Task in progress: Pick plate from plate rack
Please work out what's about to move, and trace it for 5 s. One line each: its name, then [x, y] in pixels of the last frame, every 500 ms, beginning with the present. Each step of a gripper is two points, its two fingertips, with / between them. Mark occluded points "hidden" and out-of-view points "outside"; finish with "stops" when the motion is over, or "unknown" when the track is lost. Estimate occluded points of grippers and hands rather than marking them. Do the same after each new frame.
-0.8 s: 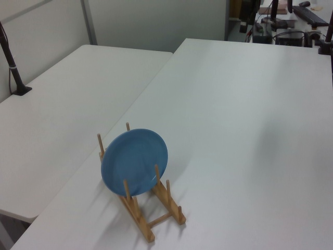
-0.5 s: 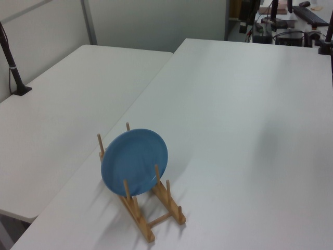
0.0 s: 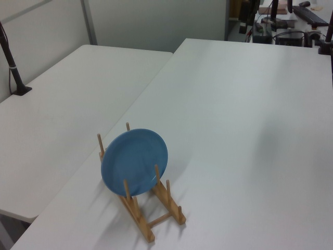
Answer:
blue plate: [134, 162] [134, 162] [134, 162] [134, 162] [134, 162] [134, 162] [134, 162] [134, 162] [134, 163] [129, 160] [121, 136]
wooden plate rack: [140, 184] [140, 184] [140, 184] [140, 184] [140, 184] [140, 184] [140, 184] [140, 184] [140, 184] [135, 185] [133, 185]
gripper: [250, 26]/[242, 34] [250, 26]/[243, 34] [248, 28]/[248, 37] [228, 36]/[232, 47] [196, 54]/[198, 73] [176, 88]/[171, 112] [165, 112]/[158, 133] [157, 123]/[148, 143] [152, 130]/[147, 142] [149, 135]/[148, 137] [144, 116]/[143, 118]

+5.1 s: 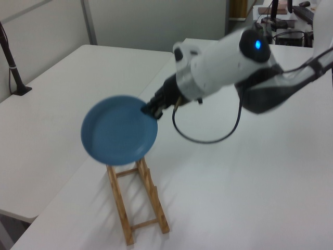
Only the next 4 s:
blue plate: [119, 130] [150, 89] [202, 76] [229, 80] [236, 99] [240, 111] [243, 116] [241, 118] [241, 118]
gripper: [145, 107]/[143, 109] [172, 69]/[171, 70] [215, 51]/[215, 52] [237, 59]/[237, 59] [239, 83]/[239, 83] [245, 95]/[244, 96] [243, 90]/[242, 95] [240, 59]/[234, 68] [254, 36]/[244, 45]

